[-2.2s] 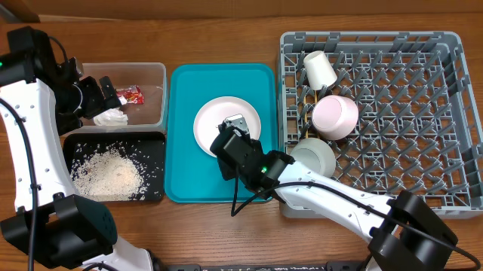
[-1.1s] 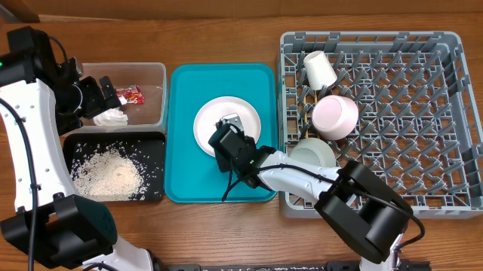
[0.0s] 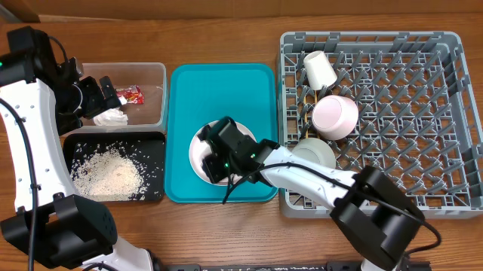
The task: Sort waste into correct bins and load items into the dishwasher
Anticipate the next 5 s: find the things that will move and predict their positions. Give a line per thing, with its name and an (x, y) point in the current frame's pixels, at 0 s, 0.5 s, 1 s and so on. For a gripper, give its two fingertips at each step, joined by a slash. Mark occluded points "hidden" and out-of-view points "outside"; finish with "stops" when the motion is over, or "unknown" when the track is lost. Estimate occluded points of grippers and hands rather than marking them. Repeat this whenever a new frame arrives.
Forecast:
pale pink plate: (223, 153) (224, 152) (225, 151) (225, 151) (225, 151) (226, 150) (255, 115) (307, 50) (286, 70) (291, 72) (303, 72)
robot's right gripper: (204, 171)/(206, 170) (192, 173)/(200, 166) (192, 171)/(201, 163) (191, 172)/(199, 164) (195, 176)/(202, 169) (199, 175)/(202, 172) (184, 157)/(184, 157) (301, 42)/(301, 42) (286, 48)/(286, 48) (297, 49)/(297, 49) (307, 40)/(307, 40)

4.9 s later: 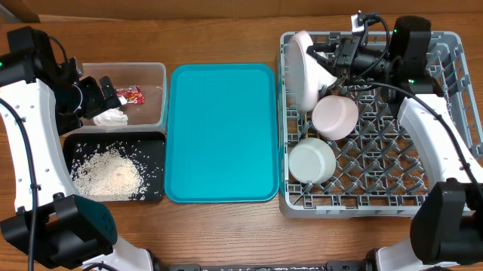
pale pink plate: (303, 72) (301, 76) (307, 84) (298, 83) (292, 82) (288, 81) stops
robot's right gripper: (306, 43)/(306, 43) (307, 48)/(307, 48) (311, 54)/(311, 56) (309, 58)/(312, 63) (304, 53)/(305, 57) (307, 52)/(312, 59) (378, 68)/(416, 76) (384, 76)/(429, 84) (384, 76)/(429, 84) (391, 88)/(442, 90) (414, 137)/(480, 120)

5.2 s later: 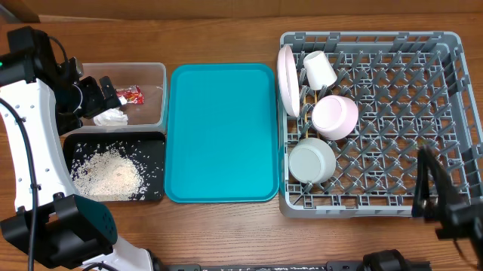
robot's left gripper: (85, 123)/(122, 104) (85, 123)/(122, 104) (85, 123)/(122, 104) (85, 123)/(122, 104) (85, 123)/(122, 104) (85, 123)/(122, 104) (85, 123)/(122, 104) (85, 122)/(122, 103) (87, 115)/(134, 102) (82, 121)/(132, 108) (104, 170)/(152, 160)
robot's right gripper: (431, 148)/outside (383, 156)/(438, 134) (351, 152)/(396, 133) (332, 155)/(370, 143) stops

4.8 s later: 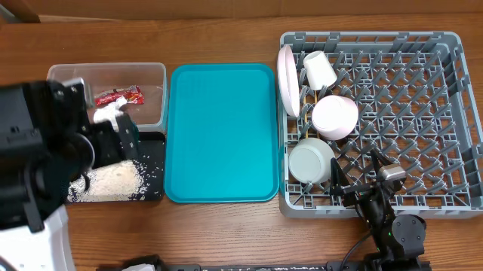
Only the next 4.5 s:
robot's left gripper: (89, 143)/(138, 131) (116, 162)/(161, 157) (134, 136)/(180, 146) (144, 147)/(185, 155) (150, 154)/(188, 160) (147, 157)/(187, 162) stops

